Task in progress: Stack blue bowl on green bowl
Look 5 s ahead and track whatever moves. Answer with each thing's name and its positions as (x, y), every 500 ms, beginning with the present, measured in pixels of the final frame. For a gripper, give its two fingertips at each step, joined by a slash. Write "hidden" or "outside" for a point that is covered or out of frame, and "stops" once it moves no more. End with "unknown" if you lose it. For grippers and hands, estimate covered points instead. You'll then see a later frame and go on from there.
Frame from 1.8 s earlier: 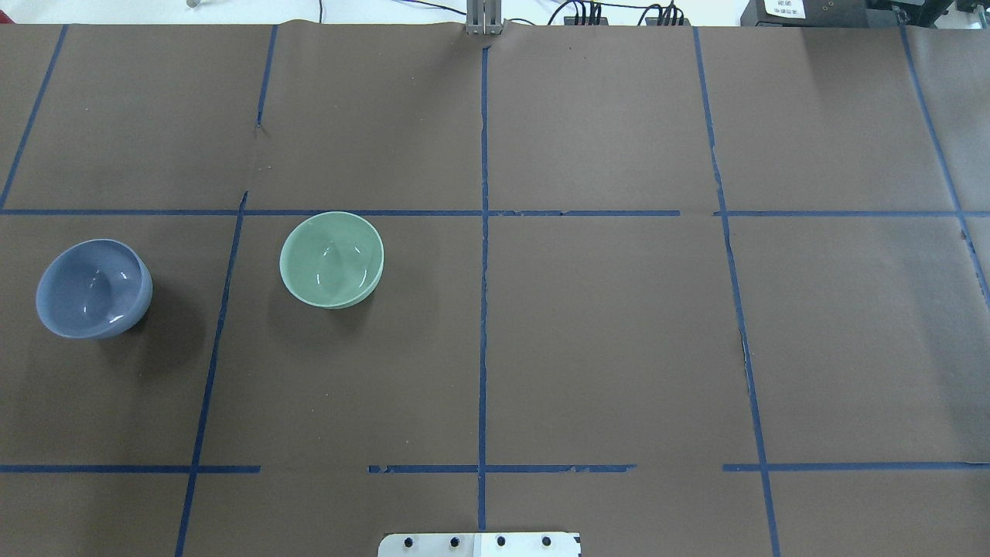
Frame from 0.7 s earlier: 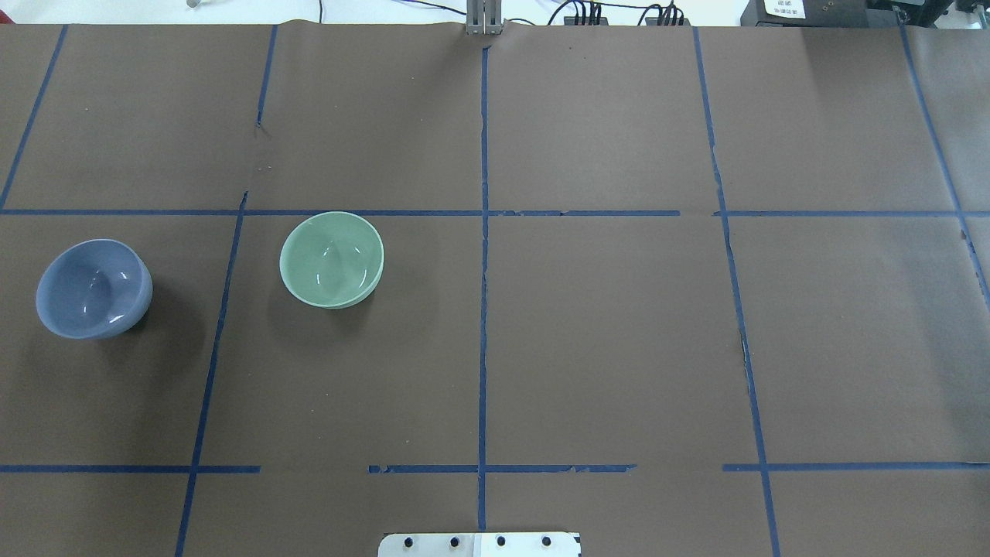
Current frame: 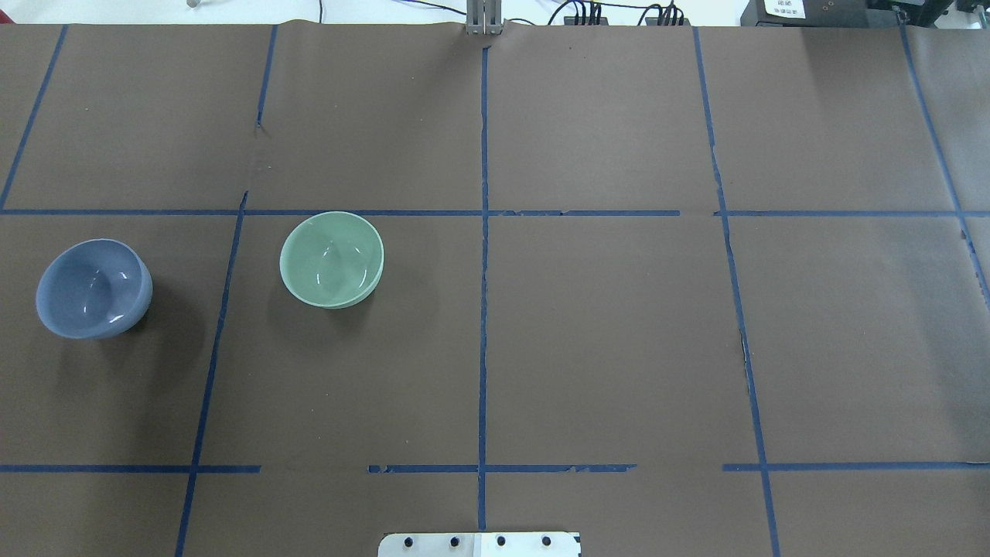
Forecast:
blue bowl: (94, 289) (94, 289) (94, 289) (94, 289) (78, 288) (59, 245) (40, 190) (149, 197) (280, 220) (300, 234) (319, 249)
robot's left gripper: outside outside/(43, 283) (23, 294)/(75, 295) (52, 297)/(72, 297) (51, 292)/(54, 292) outside outside (114, 218)/(117, 217) (236, 237)/(239, 236) (276, 255)/(278, 254) (280, 260)/(284, 259)

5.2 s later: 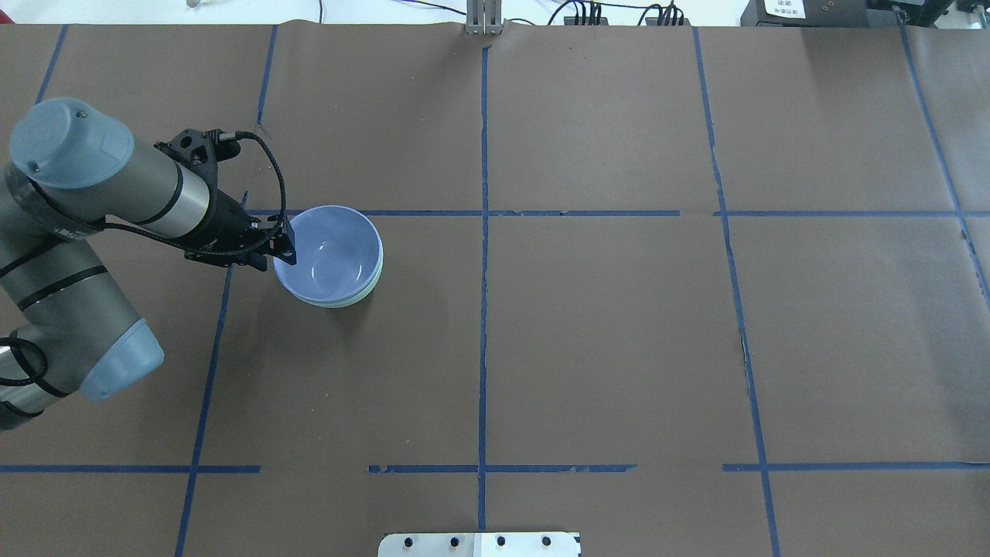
robot's left gripper: (270, 262)/(291, 258) (246, 255)/(300, 243) (185, 187)/(241, 186) (35, 146)/(94, 160) outside outside outside outside outside stops

